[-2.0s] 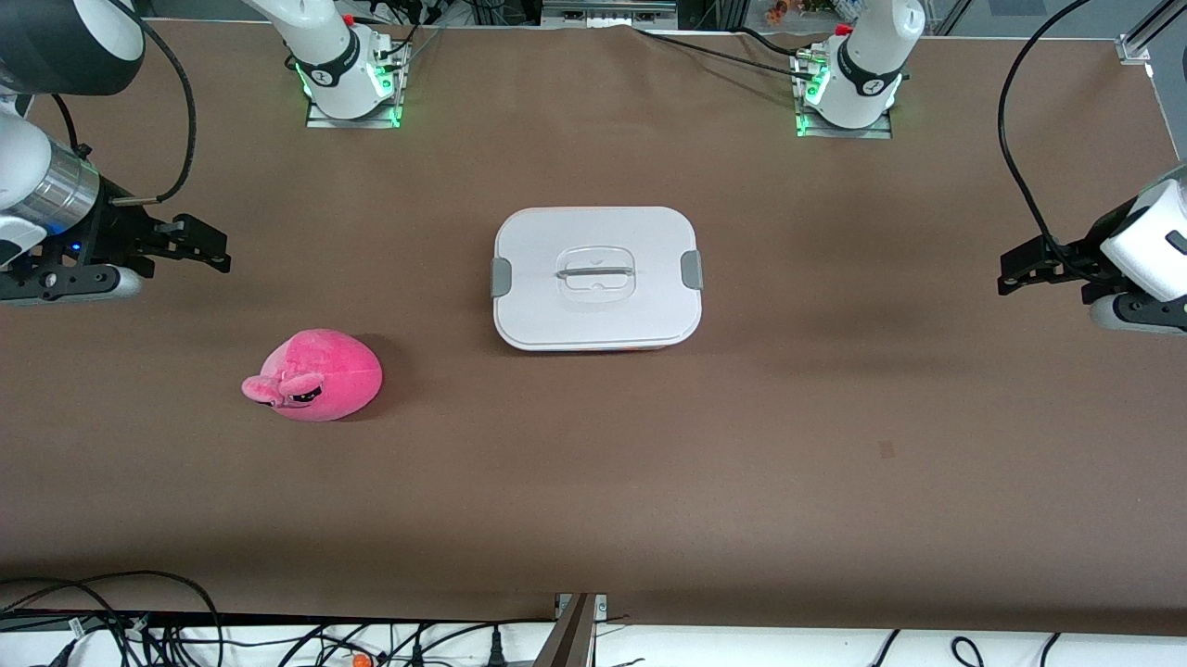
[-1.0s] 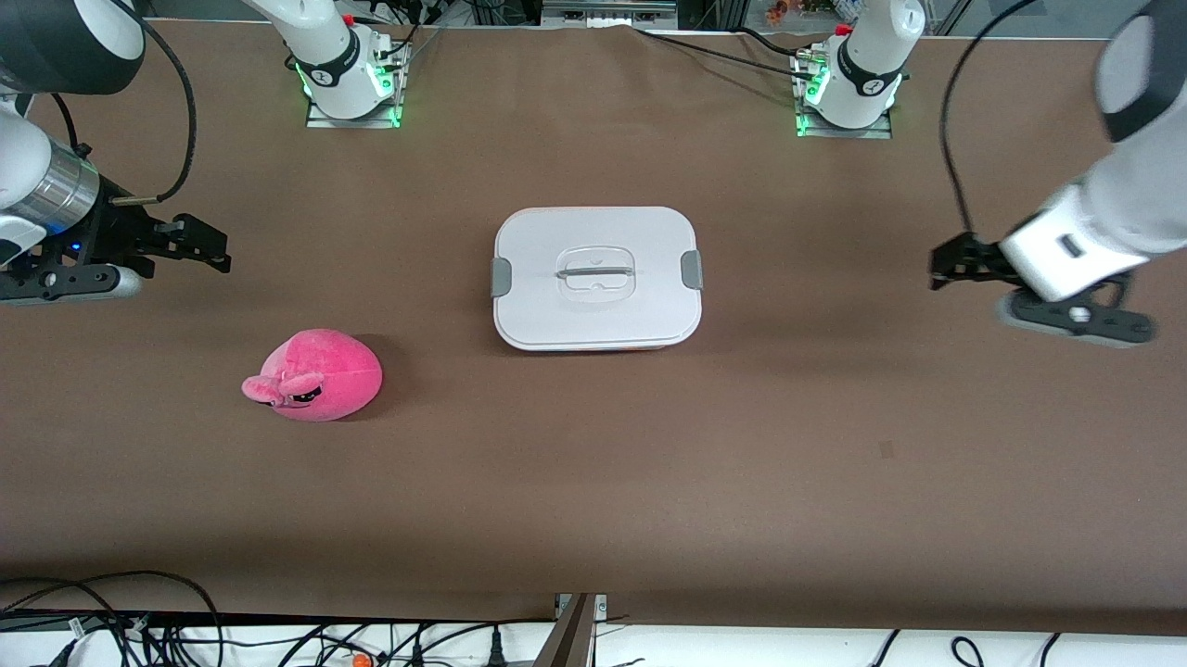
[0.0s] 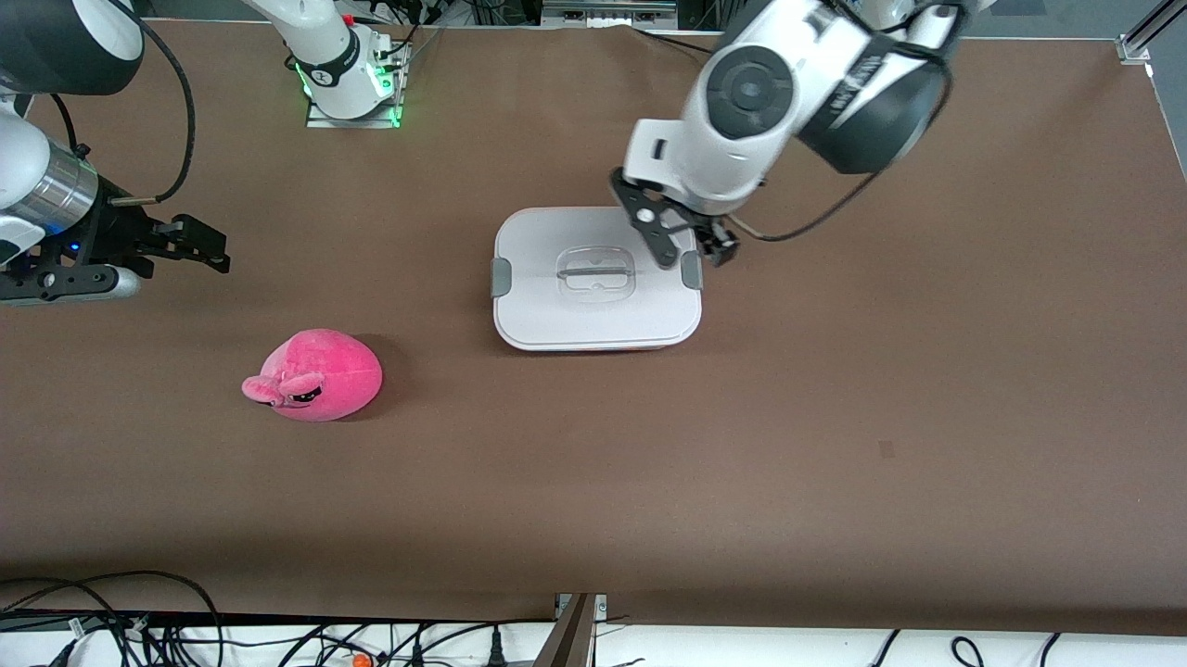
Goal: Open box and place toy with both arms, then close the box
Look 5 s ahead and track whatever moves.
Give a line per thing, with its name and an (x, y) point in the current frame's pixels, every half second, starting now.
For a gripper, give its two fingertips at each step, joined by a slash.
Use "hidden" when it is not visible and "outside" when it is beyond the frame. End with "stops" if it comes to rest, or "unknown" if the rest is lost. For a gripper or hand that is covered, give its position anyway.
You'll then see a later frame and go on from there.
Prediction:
white box lid with grey clips: (597, 278) (597, 278) (597, 278) (597, 278) (597, 278) (597, 275) (598, 272) (655, 280) (784, 297) (912, 314) (999, 323)
pink plush toy: (317, 374) (317, 374) (317, 374) (317, 374) (317, 374) (317, 374) (317, 374) (326, 368) (345, 353) (364, 339) (400, 321)
robot's left gripper: (671, 196)/(705, 250) (606, 207)/(624, 257) (595, 232)/(609, 281) (593, 242)/(606, 290) (589, 238)/(600, 284) (593, 253)/(597, 270) (596, 259)/(597, 263) (604, 251)/(605, 255) (690, 264)/(692, 269) (901, 301)/(904, 306) (1038, 309)/(1041, 313)
robot's right gripper: (154, 270)/(223, 266) (153, 271)/(223, 266) (153, 271)/(223, 266) (153, 272)/(223, 268) (169, 295)/(237, 291) (222, 338)/(285, 333) (255, 355)/(312, 351) (277, 355)/(317, 352) (294, 357)/(298, 356) (297, 348)/(301, 347) (383, 288)/(387, 286)

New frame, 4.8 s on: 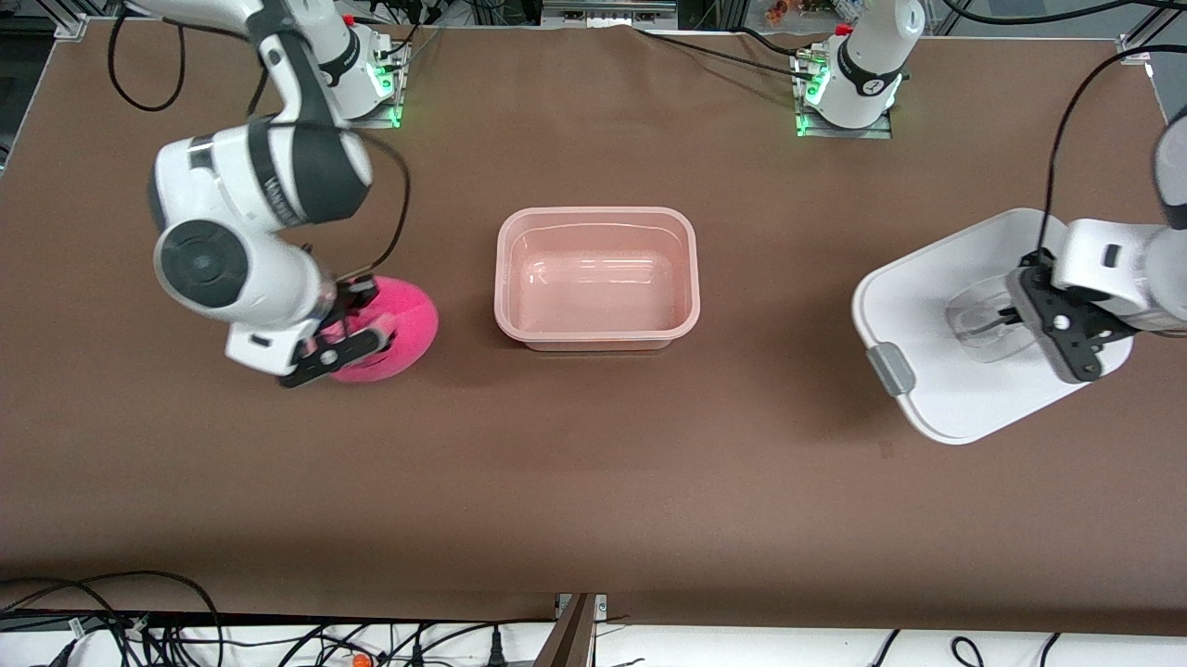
white box lid with grey clips: (992, 324) (1010, 321) (1027, 318) (1039, 314) (1034, 308) (1031, 303) (1014, 298) (947, 293) (791, 280) (669, 259) (603, 250)
pink plush toy: (377, 330) (439, 306) (501, 282) (553, 268) (573, 285) (601, 288) (615, 286) stops
robot's left gripper: (1009, 313)/(1011, 317) (1073, 306)/(1075, 310) (1067, 305)/(1070, 310) (1065, 305)/(1068, 310) (1058, 298)/(1061, 303) (1055, 293)/(1057, 298) (1050, 289)/(1051, 294) (975, 291)/(976, 296) (800, 271)/(800, 276) (660, 243)/(659, 247) (600, 232)/(600, 236)
robot's right gripper: (349, 311)/(353, 309) (455, 251)/(458, 248) (527, 236)/(528, 232) (552, 245)/(553, 241) (570, 275)/(573, 263) (610, 296)/(623, 255) (585, 316)/(611, 273) (426, 316)/(483, 271) (237, 261)/(306, 233) (161, 209)/(233, 198) (153, 215)/(227, 207)

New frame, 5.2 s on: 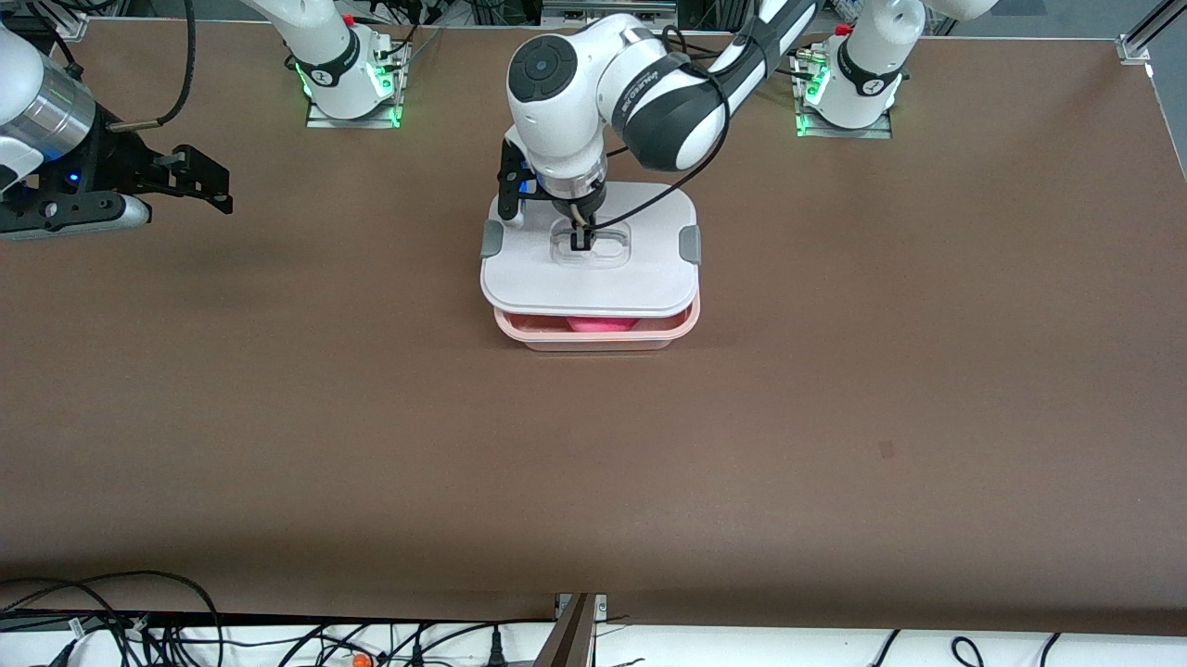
white box lid with grey clips: (592, 248) (586, 254) (590, 258) (595, 262) (595, 266) stops
robot's left gripper: (590, 234)/(590, 238) (583, 241)/(583, 245) (587, 242)/(587, 246) (594, 250)/(594, 253) (595, 254)/(595, 258) (595, 258)/(595, 262) (597, 263)/(597, 267) (597, 261)/(597, 265) (599, 259)/(600, 269) (624, 250)/(634, 298) (751, 303)/(788, 359)

